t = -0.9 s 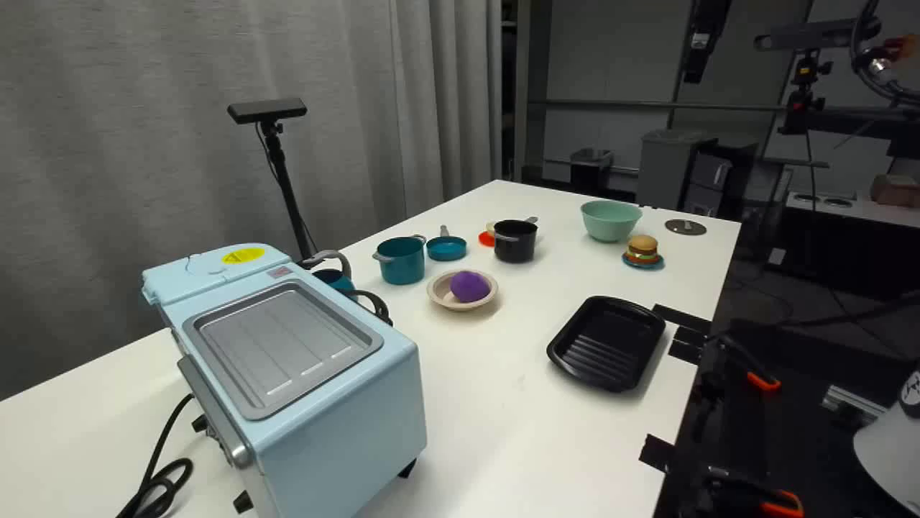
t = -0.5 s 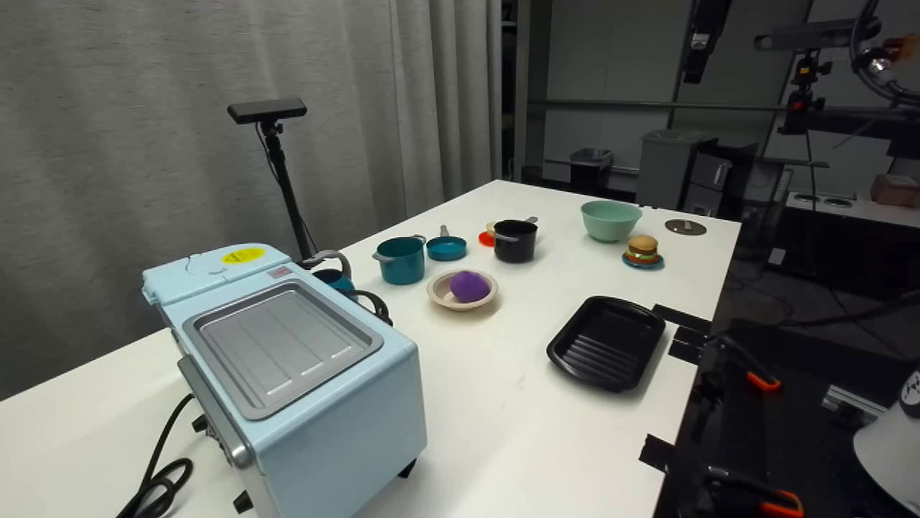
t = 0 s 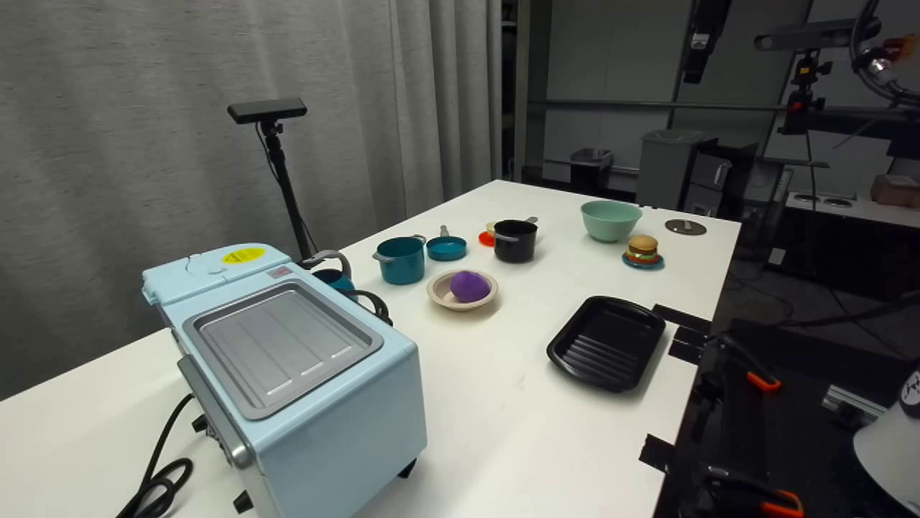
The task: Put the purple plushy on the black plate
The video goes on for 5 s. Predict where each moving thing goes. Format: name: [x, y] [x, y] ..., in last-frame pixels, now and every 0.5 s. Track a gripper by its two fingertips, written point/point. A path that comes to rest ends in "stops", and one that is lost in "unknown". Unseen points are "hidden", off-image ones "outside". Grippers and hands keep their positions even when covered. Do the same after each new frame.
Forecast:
purple plushy: [470, 286] [470, 286] [470, 286] [470, 286] [470, 286] [470, 286] [466, 283] [448, 259] [451, 260] [505, 293] [547, 324]
gripper: [693, 82]/[692, 73] [689, 85]/[688, 77] [641, 141]/[633, 144] [568, 239]/[555, 255] [495, 268]/[479, 287] [479, 267]/[462, 286] [469, 279]/[460, 289] [450, 261]/[445, 265] [453, 263]/[449, 268] [506, 296]/[505, 302] [553, 322]/[555, 328]

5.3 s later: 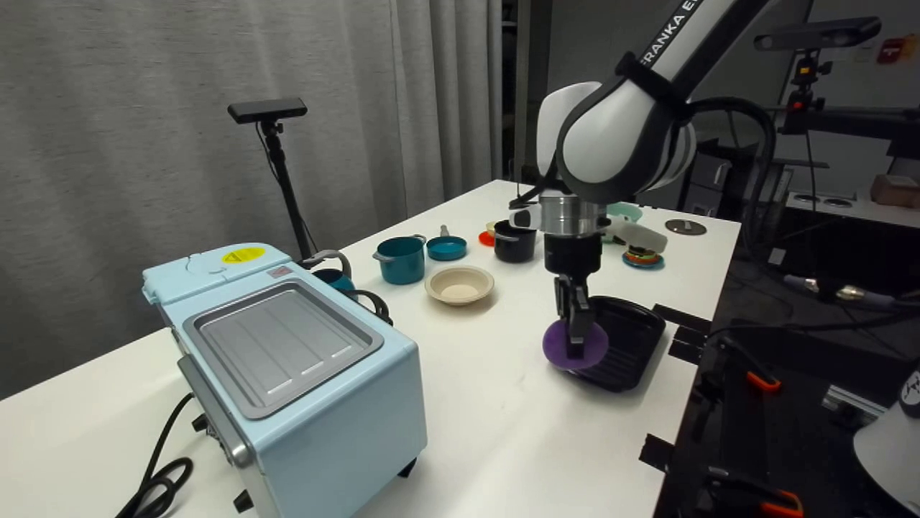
purple plushy: [575, 344] [586, 352] [587, 341] [596, 339] stops
gripper: [570, 346]/[574, 353] [582, 355]/[586, 362] [581, 341]/[584, 348] [589, 334]/[595, 352] [590, 320]/[597, 347] [585, 291]/[588, 317] [565, 265]/[567, 291] [554, 251]/[555, 276] [550, 236]/[551, 261] stops

